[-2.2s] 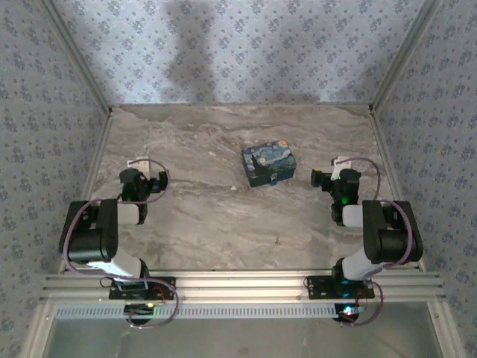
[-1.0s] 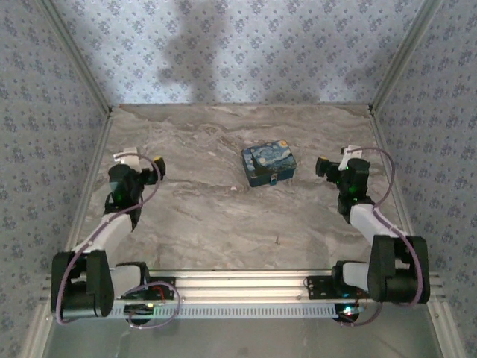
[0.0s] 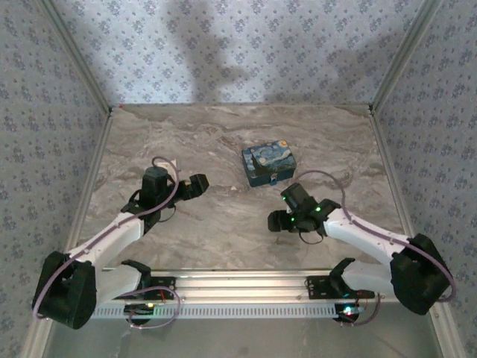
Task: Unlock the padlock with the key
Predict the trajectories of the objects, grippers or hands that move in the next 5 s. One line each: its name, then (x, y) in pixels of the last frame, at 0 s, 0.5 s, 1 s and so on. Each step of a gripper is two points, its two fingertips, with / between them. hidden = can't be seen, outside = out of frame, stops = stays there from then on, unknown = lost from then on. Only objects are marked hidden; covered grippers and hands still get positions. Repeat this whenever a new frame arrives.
small metal key: (277, 240) hidden hidden hidden hidden hidden (271, 188) (260, 184) (257, 183) (256, 182) (250, 179)
robot's left gripper: (188, 185)/(206, 179) (189, 185)/(208, 179) (189, 185)/(208, 179) (189, 185)/(207, 179) (189, 184)/(207, 179) (194, 181)/(210, 174) (215, 173)/(226, 170) (244, 174)/(252, 174) (254, 178)/(259, 179) (257, 177)/(257, 177) (246, 170)/(246, 170)
robot's right gripper: (273, 224)/(291, 224) (269, 242)/(281, 241) (273, 244)/(281, 242) (278, 243)/(280, 243) (278, 241)/(279, 241) (279, 218)/(280, 218) (273, 189)/(273, 189) (263, 188)/(263, 188) (260, 186)/(261, 185) (260, 185)/(261, 184) (266, 181)/(272, 179)

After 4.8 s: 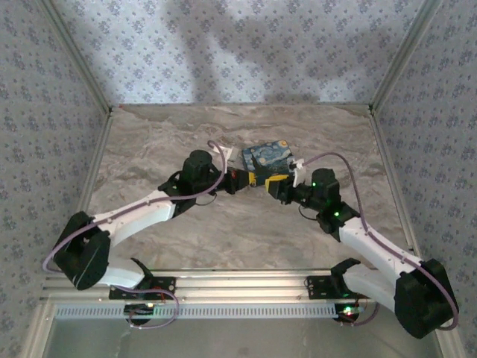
blue Starry Night box: (268, 163) (268, 163) (268, 163) (268, 163) (268, 163) (268, 163) (268, 163) (268, 163) (268, 163) (266, 166) (255, 170)
small blue padlock: hidden hidden hidden hidden hidden (274, 181) (274, 181) (274, 181) (274, 181) (269, 184) (255, 188)
small metal key: (253, 181) (247, 178) (246, 179) (246, 179) (250, 177) (277, 175) hidden hidden hidden hidden hidden
robot's left gripper: (252, 175)/(252, 175) (245, 173)/(245, 173) (246, 174)/(246, 174) (246, 174)/(246, 174) (244, 174)/(247, 176) (237, 163)/(249, 166) (253, 156)/(266, 158) (261, 159)/(275, 163) (263, 168)/(277, 172) (258, 171)/(272, 176) (237, 178)/(252, 181)
robot's right gripper: (265, 182)/(269, 180) (255, 185)/(260, 181) (246, 183)/(249, 180) (246, 183)/(246, 182) (248, 183)/(248, 183) (281, 179)/(281, 179) (308, 192)/(308, 192) (318, 200)/(319, 200) stops

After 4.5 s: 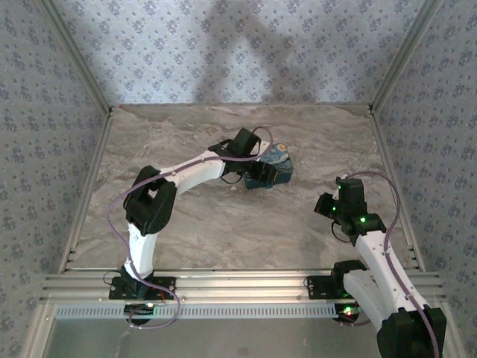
blue Starry Night box: (266, 166) (255, 170) (244, 174) (238, 176) (239, 177) (247, 182) (252, 183) stops
small blue padlock: (269, 184) (255, 188) (241, 191) (233, 193) (234, 194) (237, 197) (239, 198) stops
robot's left gripper: (258, 171)/(272, 176) (238, 178)/(252, 181) (224, 175)/(239, 178) (247, 170)/(261, 176) (251, 177)/(265, 183) (256, 187)/(270, 195) (261, 188)/(275, 196) (261, 184)/(275, 190) (222, 165)/(240, 172) (198, 186)/(216, 192) (211, 193)/(225, 198)
robot's right gripper: (321, 201)/(321, 201) (321, 201)/(321, 201) (320, 200)/(321, 201) (320, 200)/(320, 200) (320, 200)/(320, 200) (320, 200)/(321, 200) (319, 201)/(319, 201) (316, 199)/(316, 199) (294, 188)/(295, 188) (269, 172)/(269, 172) (261, 173)/(261, 173)

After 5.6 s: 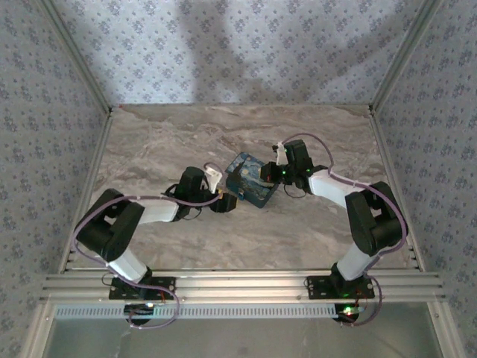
small blue padlock: (241, 195) hidden hidden hidden hidden hidden hidden (256, 194) (257, 193) stops
robot's left gripper: (227, 195)/(238, 200) (237, 189)/(246, 195) (238, 192)/(248, 197) (239, 193)/(247, 198) (240, 193)/(246, 196) (243, 195)/(247, 197) (247, 198)/(250, 198) (250, 197)/(253, 195) (254, 198)/(256, 196) (257, 196)/(260, 194) (257, 196)/(260, 194)
robot's right gripper: (260, 174)/(261, 174) (260, 173)/(261, 173) (260, 173)/(261, 173) (260, 173)/(261, 173) (260, 172)/(261, 173) (263, 173)/(263, 173) (271, 196)/(272, 196) (267, 212)/(268, 211) (264, 211)/(265, 211) (266, 206)/(267, 206) (267, 202)/(268, 202)

